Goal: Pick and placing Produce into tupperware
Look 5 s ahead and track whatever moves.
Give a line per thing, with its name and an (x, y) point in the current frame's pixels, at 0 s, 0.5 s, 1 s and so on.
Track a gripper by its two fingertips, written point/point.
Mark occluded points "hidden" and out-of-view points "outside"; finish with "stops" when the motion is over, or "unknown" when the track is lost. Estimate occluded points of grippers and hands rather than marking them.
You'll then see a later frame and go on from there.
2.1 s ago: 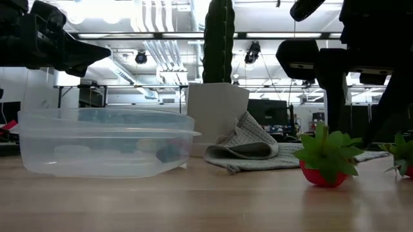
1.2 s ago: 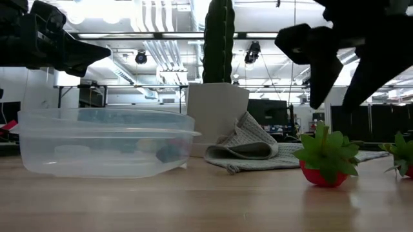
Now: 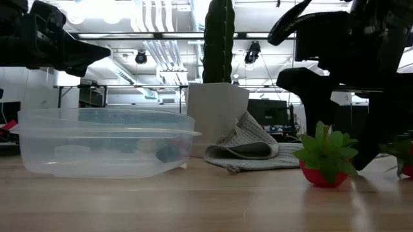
red toy strawberry: (336, 153) (333, 153) (330, 150) (291, 118) (220, 83) (171, 91) (147, 120) (127, 148) stops
robot's right gripper: (350, 167)/(312, 153) (343, 165)/(314, 154) (337, 163)/(319, 156) (297, 126)/(283, 121) (216, 70)/(208, 69) (167, 97)/(162, 94) (159, 109)/(152, 104) (205, 99)/(195, 99) (296, 32)/(281, 42) (356, 68)/(333, 75) (388, 126)/(359, 128)

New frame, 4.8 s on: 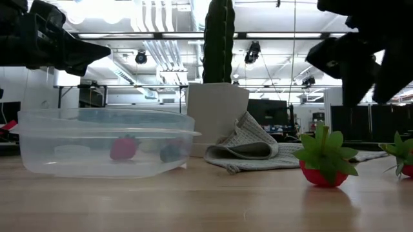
red toy strawberry: (125, 148) (125, 148) (125, 148) (125, 148) (125, 148) (125, 148) (125, 148) (125, 148) (125, 148) (119, 149) (114, 149)
red toy strawberry: (405, 159) (405, 159) (405, 159) (409, 159) (377, 138) (321, 102) (252, 74) (178, 84) (148, 113) (151, 137) (152, 148)
robot's right gripper: (372, 103)/(348, 107) (400, 147)/(368, 146) (403, 154)/(372, 152) (394, 153)/(380, 153) (383, 153)/(383, 153) (330, 113)/(330, 113) (222, 52)/(222, 52) (154, 68)/(154, 68) (130, 99)/(130, 99) (133, 101)/(133, 101) (137, 97)/(137, 98)

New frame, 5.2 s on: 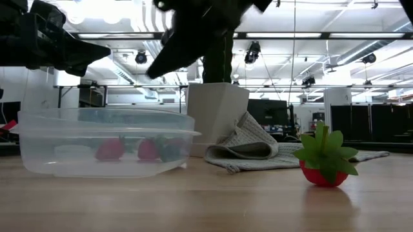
red toy strawberry: (325, 160) (325, 160) (325, 160) (325, 160) (325, 161) (325, 161) (325, 161) (316, 155) (266, 129) (213, 122) (160, 116)
robot's right gripper: (151, 75)/(150, 76) (254, 19)/(247, 22) (317, 75)/(300, 78) (330, 83)/(305, 87) (339, 132)/(314, 133) (338, 137)/(313, 139) (332, 138)/(315, 139) (319, 140)/(319, 140) (248, 93)/(248, 93) (173, 60)/(173, 60) (150, 94)/(150, 94)

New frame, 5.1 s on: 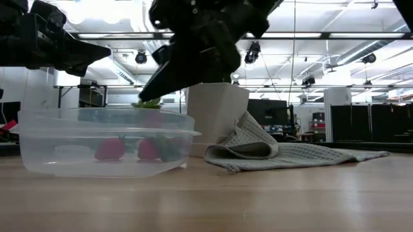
red toy strawberry: (149, 115) (132, 124) (129, 135) (127, 148) stops
robot's left gripper: (107, 62)/(107, 62) (107, 62)/(107, 62) (107, 62)/(107, 62) (107, 63)/(107, 63) (106, 62)/(106, 62) (107, 54)/(107, 54) (109, 51)/(109, 51) (119, 40)/(121, 37) (131, 44)/(139, 42) (145, 79)/(153, 76) (143, 109)/(152, 107)
robot's right gripper: (144, 97)/(144, 97) (125, 104)/(125, 104) (123, 103)/(122, 103) outside/(167, 2) outside outside (307, 23)/(304, 25) (303, 6)/(302, 7) (297, 24)/(296, 25) stops

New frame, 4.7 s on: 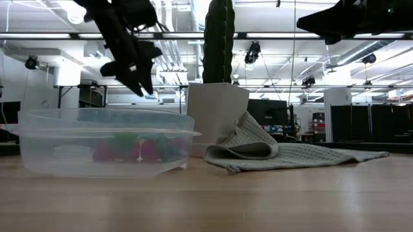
yellow toy lemon: hidden hidden hidden hidden hidden hidden hidden hidden (148, 93) (145, 76) (136, 65)
robot's left gripper: (141, 96)/(150, 94) (143, 119)/(153, 117) (142, 129)/(155, 127) (142, 138)/(155, 137) (141, 148)/(155, 149) (144, 150)/(158, 151) (146, 151)/(156, 151) (146, 151)/(154, 151) (145, 124)/(153, 123) (147, 79)/(153, 72) (140, 75)/(144, 62)

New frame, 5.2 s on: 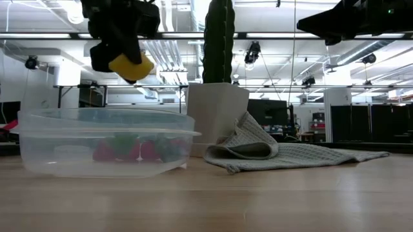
yellow toy lemon: (132, 66) (101, 93) (95, 123) (88, 138) (82, 144) (85, 144) (84, 144) (75, 145) (71, 145) (67, 145) (66, 145)
robot's left gripper: (136, 78)/(139, 63) (108, 107)/(109, 92) (100, 132)/(101, 120) (99, 135)/(98, 117) (103, 125)/(104, 108) (137, 83)/(132, 69) (138, 112)/(129, 116) (139, 126)/(127, 132) (137, 140)/(123, 147) (136, 151)/(121, 158) (140, 150)/(125, 158)

